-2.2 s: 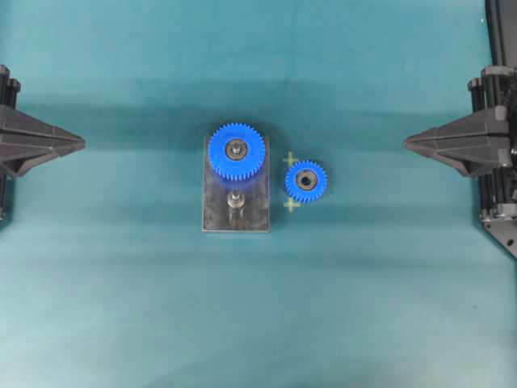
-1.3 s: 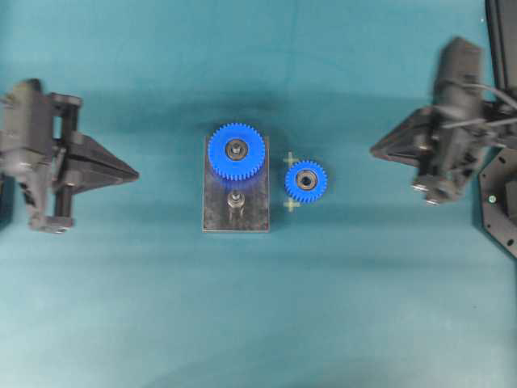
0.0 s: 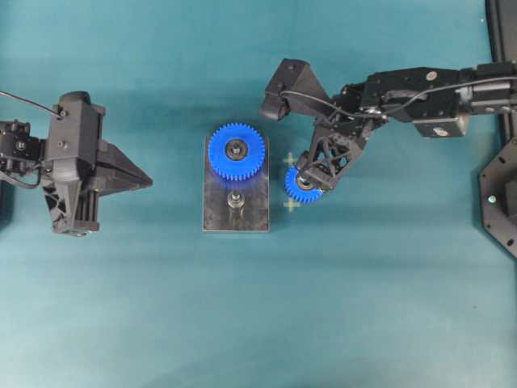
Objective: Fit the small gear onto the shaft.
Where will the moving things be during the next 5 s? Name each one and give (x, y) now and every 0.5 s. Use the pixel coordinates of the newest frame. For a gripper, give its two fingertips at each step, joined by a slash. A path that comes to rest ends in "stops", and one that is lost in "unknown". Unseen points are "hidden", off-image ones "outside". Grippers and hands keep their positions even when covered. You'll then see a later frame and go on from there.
small blue gear: (306, 181) (306, 181) (306, 181) (296, 177) (254, 189) (240, 193) (234, 195) stops
right black gripper: (310, 168)/(302, 184) (311, 169)/(302, 188) (312, 171)/(302, 191) (303, 166)/(292, 187) (260, 177)/(250, 198) (246, 182)/(236, 203) (240, 183)/(230, 205) (240, 183)/(231, 207) (234, 183)/(224, 207) (236, 184)/(226, 208) (243, 187)/(235, 211)

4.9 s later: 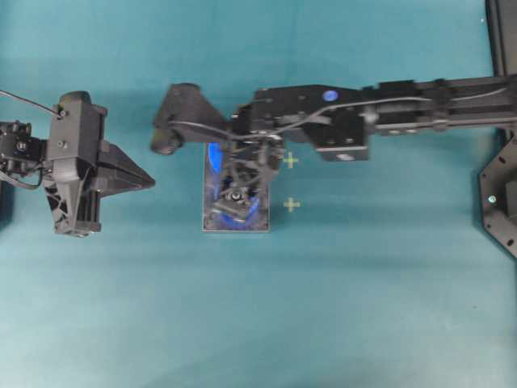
right black gripper: (239, 184)/(231, 209) (258, 195)/(246, 218) (231, 180)/(218, 202) (253, 193)/(241, 218) (258, 196)/(247, 222) (238, 182)/(226, 205) (260, 201)/(250, 228) (275, 212)/(264, 239) (286, 218)/(274, 245) (296, 223)/(283, 250) (295, 204)/(287, 222)

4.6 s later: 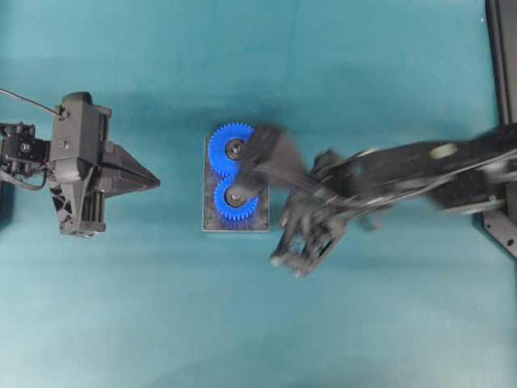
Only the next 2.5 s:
left black gripper: (160, 182)/(160, 184) (166, 183)/(166, 186) (171, 185)/(171, 187) stops
right black gripper: (298, 225)/(285, 251) (294, 198)/(287, 213) (290, 171)/(289, 175) (293, 167)/(293, 169) (299, 168)/(299, 170) (304, 169)/(304, 171)

